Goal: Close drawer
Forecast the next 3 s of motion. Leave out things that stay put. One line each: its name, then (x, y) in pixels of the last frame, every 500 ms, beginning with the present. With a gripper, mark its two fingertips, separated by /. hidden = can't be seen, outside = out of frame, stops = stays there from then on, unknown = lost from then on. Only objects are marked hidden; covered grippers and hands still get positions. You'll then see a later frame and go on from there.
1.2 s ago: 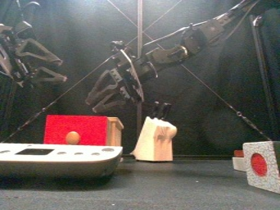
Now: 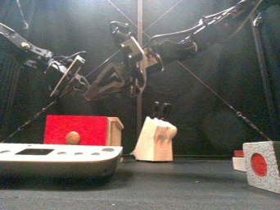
red drawer with wooden knob: (80, 136) (80, 136) (80, 136) (82, 136) (86, 137) (89, 138) (89, 138)
left gripper: (103, 99)/(97, 104) (106, 118)/(96, 122) (108, 133)/(95, 136) stops
right gripper: (85, 96)/(87, 100) (83, 107)/(86, 110) (81, 115)/(84, 119) (81, 117)/(84, 120) (85, 120)/(87, 123) (84, 125)/(87, 128) (84, 127)/(86, 129)

